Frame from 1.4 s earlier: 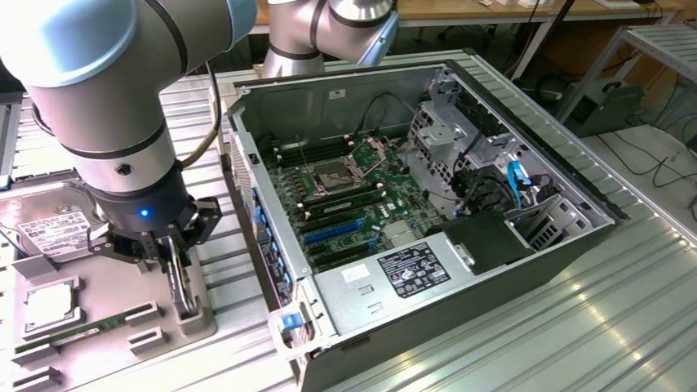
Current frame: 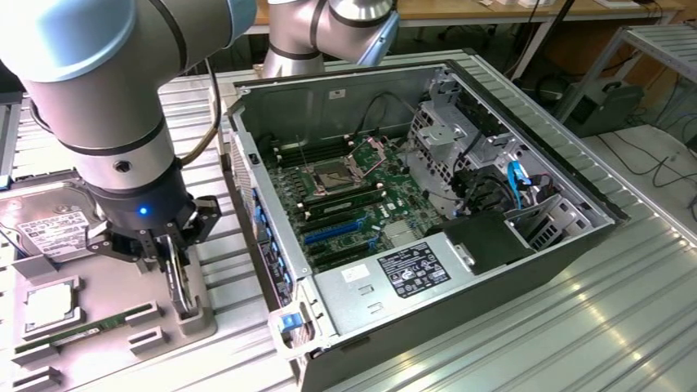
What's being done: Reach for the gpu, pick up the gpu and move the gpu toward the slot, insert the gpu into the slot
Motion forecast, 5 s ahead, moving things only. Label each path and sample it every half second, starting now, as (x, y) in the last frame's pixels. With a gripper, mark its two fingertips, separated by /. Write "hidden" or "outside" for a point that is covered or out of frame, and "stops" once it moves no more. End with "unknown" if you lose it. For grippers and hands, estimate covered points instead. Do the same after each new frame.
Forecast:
graphics card: (176, 266) (175, 262) (172, 258) (171, 254) (170, 253) stops
gripper: (183, 259)/(168, 263) (182, 255)/(166, 260) (180, 251)/(164, 255) (178, 246)/(162, 251) (177, 245)/(161, 250) stops

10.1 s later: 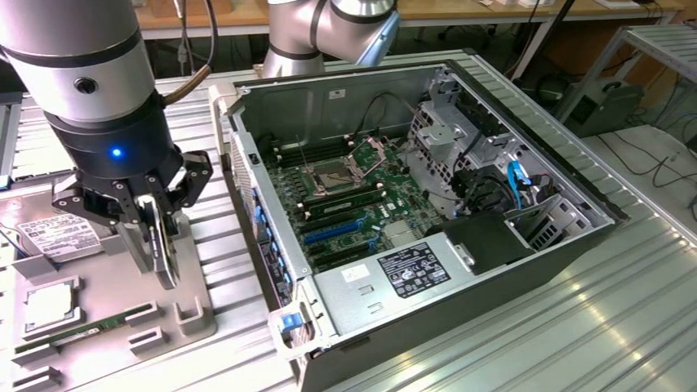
graphics card: (162, 237) (162, 235) (161, 233) (156, 225) (154, 219) (153, 216) (151, 213) (150, 210) (149, 207) stops
gripper: (171, 228)/(153, 233) (170, 226)/(152, 230) (169, 224)/(151, 229) (166, 216)/(148, 221) (163, 210)/(144, 215) (162, 206)/(143, 211) (161, 205)/(142, 210) (160, 201)/(140, 206) (159, 198)/(139, 203) (158, 196)/(138, 201) (157, 193)/(137, 198)

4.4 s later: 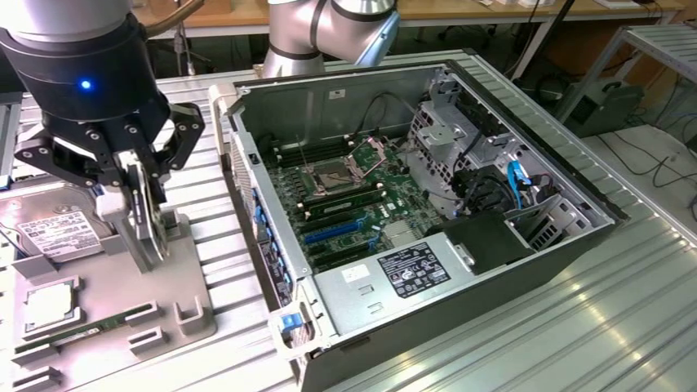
graphics card: (148, 206) (147, 203) (146, 201) (145, 199) (145, 197) (144, 194) (142, 189) (140, 183) (139, 179) (137, 176) (136, 172)
gripper: (158, 197)/(138, 201) (157, 194)/(137, 199) (156, 192)/(136, 196) (155, 190)/(135, 194) (154, 187)/(134, 192) (153, 184)/(132, 188) (151, 179)/(130, 184) (150, 176)/(128, 180) (148, 172)/(127, 177) (147, 169)/(125, 174) (146, 166)/(124, 171)

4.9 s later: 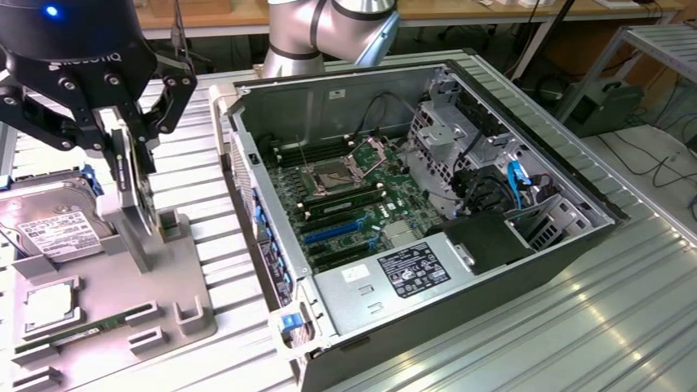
graphics card: (136, 173) (134, 168) (132, 164) (130, 160) (127, 155) (128, 153) (132, 153) (135, 152) (139, 152) (143, 151) (147, 150)
gripper: (146, 167)/(124, 171) (145, 163)/(122, 168) (143, 160)/(121, 164) (141, 155)/(118, 159) (140, 151)/(116, 155) (140, 150)/(116, 155) (142, 150)/(119, 154) (148, 149)/(125, 153) (152, 148)/(129, 152) (157, 147)/(134, 152) (161, 147)/(138, 151)

